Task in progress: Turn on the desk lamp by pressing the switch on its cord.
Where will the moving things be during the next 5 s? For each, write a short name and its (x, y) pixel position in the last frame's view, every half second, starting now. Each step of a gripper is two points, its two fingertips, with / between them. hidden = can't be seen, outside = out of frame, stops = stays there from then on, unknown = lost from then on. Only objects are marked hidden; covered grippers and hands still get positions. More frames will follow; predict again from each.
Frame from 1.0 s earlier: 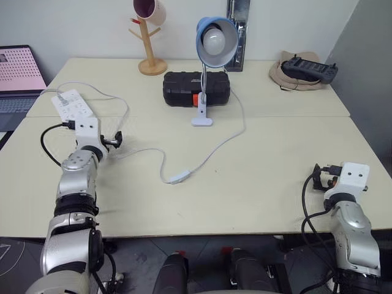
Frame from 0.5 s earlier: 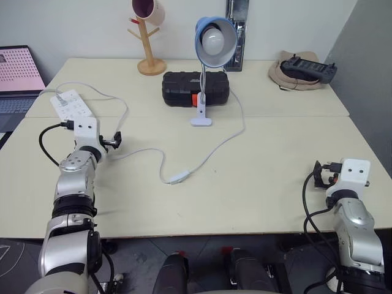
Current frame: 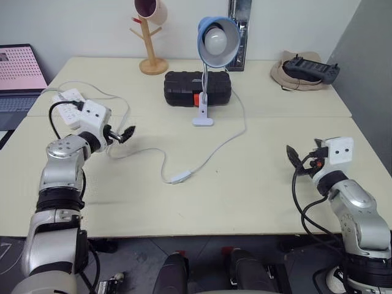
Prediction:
white inline cord switch: (180, 177) (180, 177) (180, 177) (181, 176) (192, 161) (209, 154) (217, 154) (219, 153) (220, 146) stops
left gripper: (135, 126)/(102, 116) (172, 179)/(164, 156) (179, 188)/(176, 168) (178, 182)/(175, 172) (192, 167)/(188, 163) (208, 163)/(204, 163) (216, 164)/(213, 165) (218, 163)/(214, 164) (219, 156)/(215, 158) stops
right gripper: (287, 145)/(315, 139) (246, 192)/(262, 172) (236, 200)/(250, 177) (236, 196)/(250, 173) (236, 182)/(252, 165) (235, 153)/(240, 154) (218, 152)/(222, 157) (214, 149)/(219, 155) stops

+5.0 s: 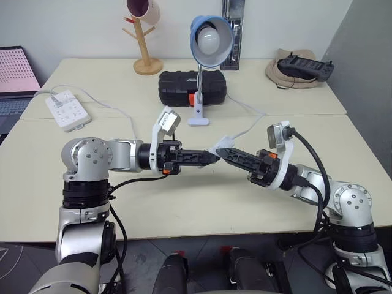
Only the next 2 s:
white inline cord switch: (222, 147) (223, 147) (220, 144) (213, 141) (205, 142)
left gripper: (220, 158)/(216, 159) (221, 159)/(217, 160) (217, 157)/(214, 156) (211, 152)/(208, 149) (203, 151)/(200, 145)
right gripper: (216, 150)/(219, 154) (216, 151)/(219, 153) (219, 155)/(224, 155) (222, 163)/(233, 158) (226, 170)/(246, 157)

